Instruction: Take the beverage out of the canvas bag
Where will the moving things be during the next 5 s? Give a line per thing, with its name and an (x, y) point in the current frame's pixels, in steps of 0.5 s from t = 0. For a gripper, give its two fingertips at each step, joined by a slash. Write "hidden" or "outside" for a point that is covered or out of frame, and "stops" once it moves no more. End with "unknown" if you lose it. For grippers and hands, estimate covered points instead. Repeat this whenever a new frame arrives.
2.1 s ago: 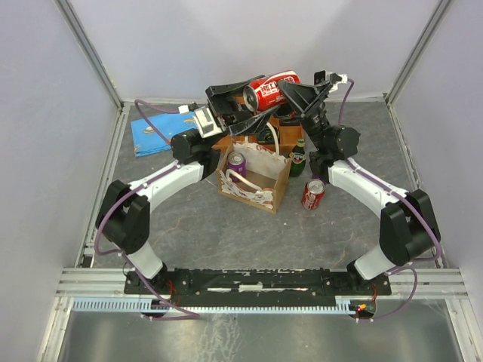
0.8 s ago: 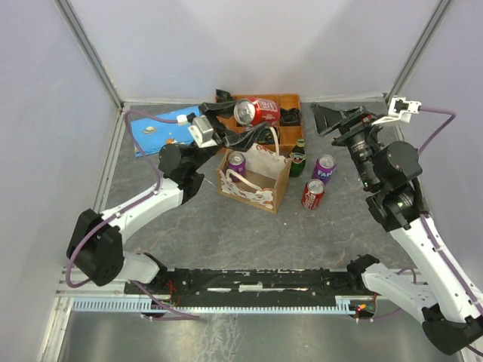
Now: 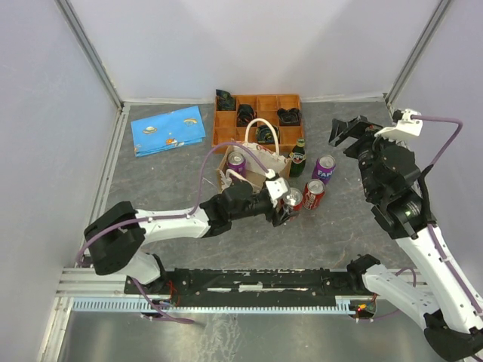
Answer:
red cola can: (292, 203) (291, 214) stops
purple soda can: (237, 167) (237, 167) (237, 167) (237, 167) (237, 167) (237, 167) (237, 167) (237, 167) (237, 167) (237, 167) (253, 152)
robot's left gripper: (291, 192)/(299, 211) (290, 206)/(298, 223) (294, 200)/(304, 223) (300, 196)/(309, 223) (240, 171)/(262, 193) (180, 176)/(207, 182) (173, 186)/(199, 188) (175, 185)/(199, 185) (182, 182)/(205, 182) stops
robot's right gripper: (334, 118)/(363, 126) (332, 123)/(360, 130) (329, 126)/(358, 133) (322, 128)/(351, 132) (281, 131)/(302, 127) (239, 149)/(258, 139) (230, 158)/(248, 147) (227, 163)/(246, 152) (228, 170)/(246, 160) (231, 171)/(246, 163) (228, 156)/(243, 147)

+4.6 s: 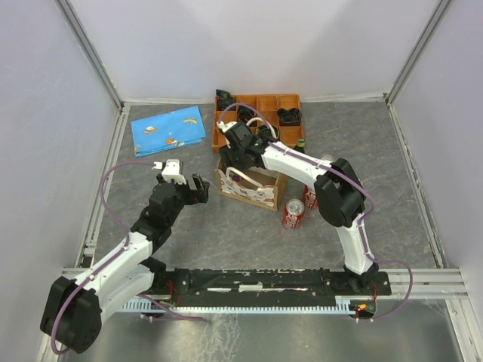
purple soda can: (237, 167) (260, 146) (301, 128) hidden hidden hidden hidden hidden (278, 179) stops
canvas bag with white handles: (251, 175) (250, 173) (250, 172) (250, 172) (250, 172) (241, 174) (232, 176) stops
robot's left gripper: (185, 182)/(207, 182) (185, 181)/(207, 181) (186, 166)/(209, 168) (209, 136)/(227, 140) (221, 145)/(232, 147) (226, 151)/(226, 151) (206, 158)/(206, 158) (198, 164)/(198, 164) (191, 165)/(213, 160) (190, 157)/(212, 152) (186, 155)/(209, 151)
robot's right gripper: (231, 171)/(245, 163) (229, 145)/(245, 135) (291, 135)/(313, 130) (336, 148)/(361, 148) (331, 158)/(355, 158) (297, 167)/(318, 164) (280, 172)/(300, 167) (273, 179)/(291, 173) (273, 181)/(290, 176) (271, 184)/(288, 179) (269, 185)/(291, 179)

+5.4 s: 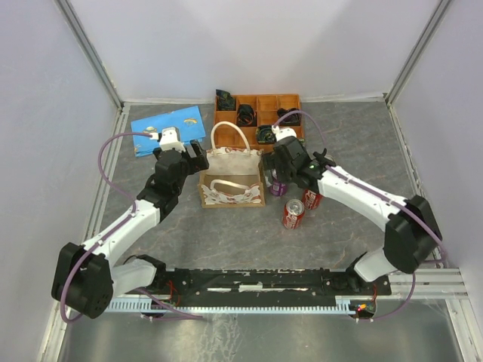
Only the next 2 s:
robot's left gripper: (180, 156)/(204, 151) (171, 152)/(196, 148) (156, 163)/(182, 158) (138, 176)/(163, 167) (133, 179)/(158, 168)
robot's right gripper: (269, 177)/(294, 171) (306, 141)/(335, 142) (372, 151)/(397, 165) (378, 162)/(400, 180) (379, 164)/(401, 181)

